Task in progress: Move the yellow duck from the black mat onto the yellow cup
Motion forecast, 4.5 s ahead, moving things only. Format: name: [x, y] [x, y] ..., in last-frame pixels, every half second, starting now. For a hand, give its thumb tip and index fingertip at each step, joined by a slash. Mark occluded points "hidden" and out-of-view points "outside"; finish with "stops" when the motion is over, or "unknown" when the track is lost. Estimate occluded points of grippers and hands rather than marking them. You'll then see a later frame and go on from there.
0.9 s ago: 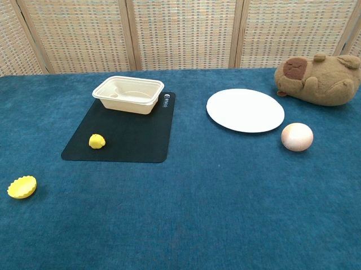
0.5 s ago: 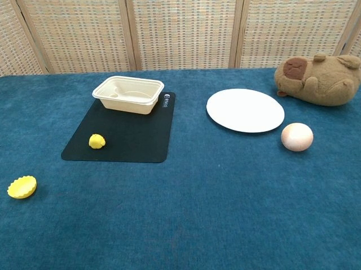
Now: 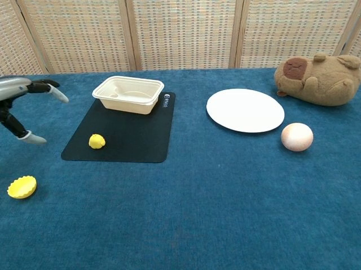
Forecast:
yellow toy duck: [97, 141] [97, 141] [97, 141] [98, 142] [88, 129] [48, 150] [25, 173] [17, 181] [20, 186] [20, 186]
five-fingered robot hand: [45, 141]/[68, 101] [82, 142]/[92, 125] [90, 146]/[99, 133] [95, 148]/[102, 136] [85, 135]/[92, 124] [44, 157]/[55, 144] [18, 181]/[33, 166] [10, 188]/[25, 174] [0, 175]/[39, 130] outside

